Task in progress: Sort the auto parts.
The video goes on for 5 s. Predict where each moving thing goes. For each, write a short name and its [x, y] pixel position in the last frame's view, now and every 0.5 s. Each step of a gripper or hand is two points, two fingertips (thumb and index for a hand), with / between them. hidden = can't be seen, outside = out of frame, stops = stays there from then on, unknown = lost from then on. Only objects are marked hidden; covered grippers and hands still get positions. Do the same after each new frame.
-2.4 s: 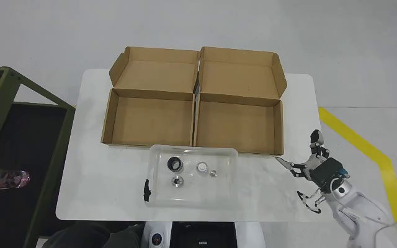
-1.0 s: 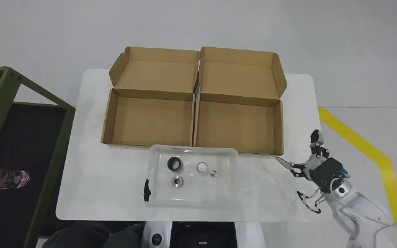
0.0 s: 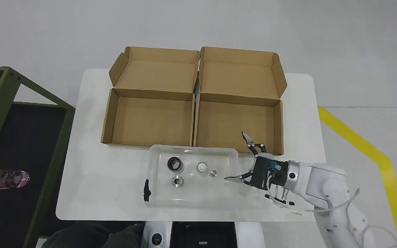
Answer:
white plastic bottle: [202, 168] [202, 168] [202, 168] [201, 168] [199, 169] [197, 169] [192, 168] [205, 147] [224, 116] [216, 112] [212, 113]
robot's right gripper: [225, 181]/[238, 135] [206, 192]/[212, 144] [199, 200]/[201, 154] [199, 197]/[201, 154] [197, 178]/[198, 160] [191, 176]/[192, 164] [188, 176]/[188, 162] [203, 150]/[205, 136] [220, 120]/[225, 109] [212, 115]/[216, 105] [208, 115]/[212, 106]

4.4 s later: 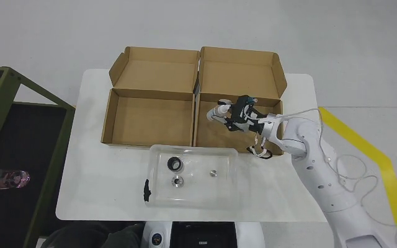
robot's right gripper: [212, 116]/[217, 106] [209, 115]/[213, 106] [203, 122]/[214, 100] [203, 135]/[217, 97] [202, 164]/[211, 119] [202, 188]/[205, 141] [206, 201]/[205, 156] [211, 198]/[210, 156] [211, 191]/[211, 159] [210, 181]/[210, 168] [204, 176]/[204, 170]

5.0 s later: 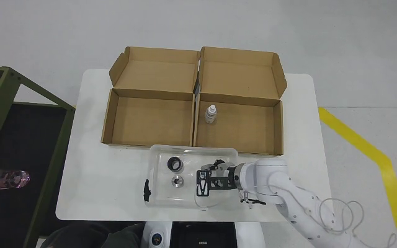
small metal fitting: [207, 173] [200, 172] [200, 164] [225, 138] [228, 129] hidden hidden hidden hidden [226, 119] [226, 119]
robot's right gripper: [204, 176]/[204, 170] [194, 177]/[193, 171] [197, 167]/[197, 161] [218, 142]/[220, 136] [223, 132]/[224, 127] [224, 124]/[225, 119] [223, 123]/[224, 119] [220, 126]/[223, 113] [221, 126]/[225, 111] [206, 149]/[209, 127] [187, 175]/[187, 152]

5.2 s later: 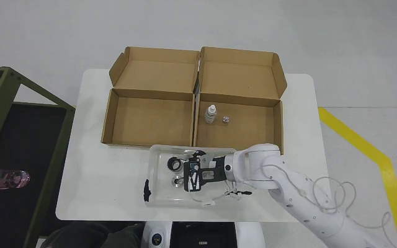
black cylindrical sleeve: [176, 165] [176, 165] [176, 165] [175, 165] [174, 165] [171, 165] [168, 163] [168, 150] [170, 127] [172, 112] [173, 109]
white handheld controller: hidden hidden hidden hidden hidden hidden hidden hidden hidden [35, 242] [43, 234]
human hand: outside outside outside outside outside outside outside outside outside [50, 238]/[21, 245] [59, 228]/[28, 235]
robot's right gripper: [181, 181]/[180, 157] [173, 183]/[173, 154] [171, 178]/[171, 154] [172, 175]/[172, 152] [171, 173]/[171, 155] [167, 177]/[167, 158] [165, 175]/[165, 154] [164, 162]/[165, 141] [166, 136]/[169, 116] [167, 120]/[172, 102] [168, 117]/[172, 100]

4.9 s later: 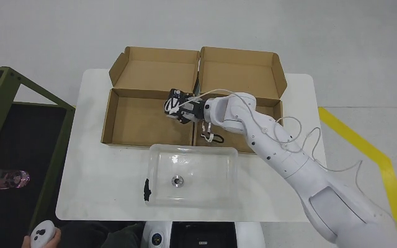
white handheld controller: [42, 234] [47, 232] [51, 231] [50, 232] hidden hidden hidden hidden hidden hidden hidden
human hand: [58, 229]/[27, 236] [62, 226]/[33, 232] [65, 225]/[38, 230] [64, 225]/[37, 232] outside outside outside outside outside outside outside
robot's right gripper: [168, 116]/[172, 99] [168, 116]/[173, 100] [171, 118]/[175, 102] [169, 118]/[175, 96] [159, 130]/[164, 101] [158, 159]/[159, 126] [163, 183]/[162, 152] [172, 191]/[170, 164] [174, 192]/[172, 168] [174, 191]/[172, 171] [171, 188]/[170, 176]

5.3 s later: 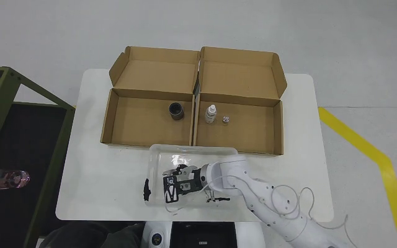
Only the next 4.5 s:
silver metal flange: [171, 181] [166, 174] [164, 159] [165, 137] [167, 125] hidden hidden hidden hidden hidden
white handheld controller: hidden hidden hidden hidden [27, 247] [34, 245] [39, 243] [42, 242] [41, 242] [29, 246]
robot's right gripper: [167, 187]/[166, 175] [162, 181]/[161, 167] [159, 169]/[158, 154] [159, 145]/[161, 130] [161, 131]/[164, 118] [163, 130]/[165, 118] [167, 134]/[169, 122] [169, 136]/[171, 125] [170, 138]/[172, 122] [161, 134]/[163, 116]

